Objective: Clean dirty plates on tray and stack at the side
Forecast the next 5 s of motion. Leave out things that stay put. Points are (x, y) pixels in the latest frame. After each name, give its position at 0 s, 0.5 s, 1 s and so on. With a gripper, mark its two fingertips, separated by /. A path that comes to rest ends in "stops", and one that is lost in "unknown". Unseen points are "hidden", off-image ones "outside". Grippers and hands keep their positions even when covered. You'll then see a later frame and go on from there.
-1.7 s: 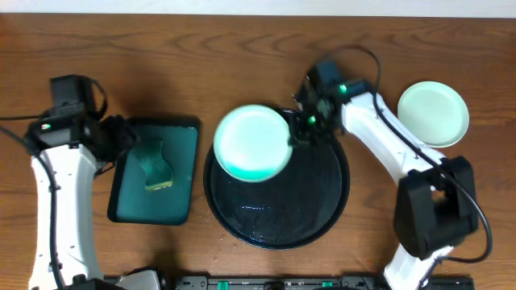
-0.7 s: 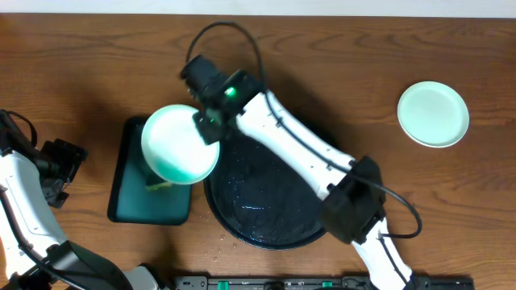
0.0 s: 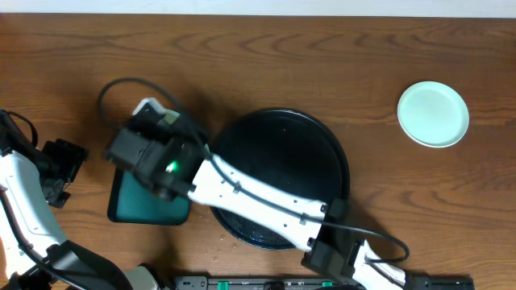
pale green plate: (175, 142) (173, 137) (176, 141) (201, 126) (299, 87) (391, 101) (437, 119) (437, 117) (432, 113) (433, 114) hidden
robot's left gripper: (69, 193)/(84, 160) (69, 193)/(85, 160) (69, 193)/(85, 160) (69, 193)/(85, 160) (99, 170)/(120, 143) (133, 155)/(158, 133) (137, 154)/(163, 133) (137, 155)/(164, 134) (134, 156)/(162, 137) (134, 170)/(163, 154) (137, 149)/(172, 140)
robot's right gripper: (190, 121)/(190, 121) (173, 112)/(173, 112) (175, 114)/(175, 114) (219, 104)/(219, 104) (344, 73)/(344, 73) (444, 101)/(444, 101) (481, 148)/(481, 148) (458, 125)/(464, 133) (410, 106)/(418, 112) (353, 104)/(366, 104) (344, 102)/(391, 92)

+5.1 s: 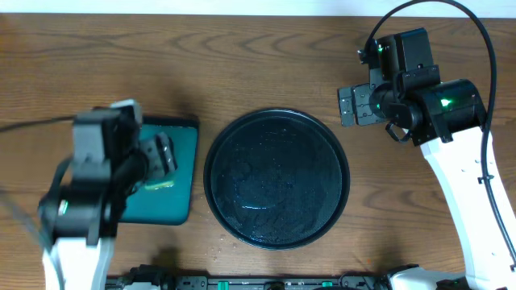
robot's left gripper: (132, 152)/(169, 144) (120, 184)/(160, 179) (120, 185)/(160, 180) (118, 181)/(159, 177) (137, 131)/(180, 143) (152, 147)/(193, 162) (160, 152)/(198, 166) (166, 156)/(201, 168) (154, 165)/(186, 166) stops

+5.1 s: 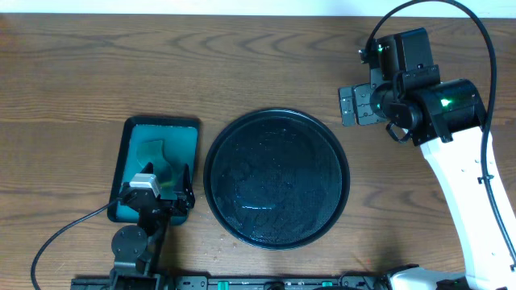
robot's right gripper: (346, 101)/(394, 92) (353, 86)/(405, 78) (397, 128)/(452, 125) (385, 160)/(430, 157) (368, 160)/(408, 156) (355, 168)/(396, 162) (352, 171)/(394, 161) stops

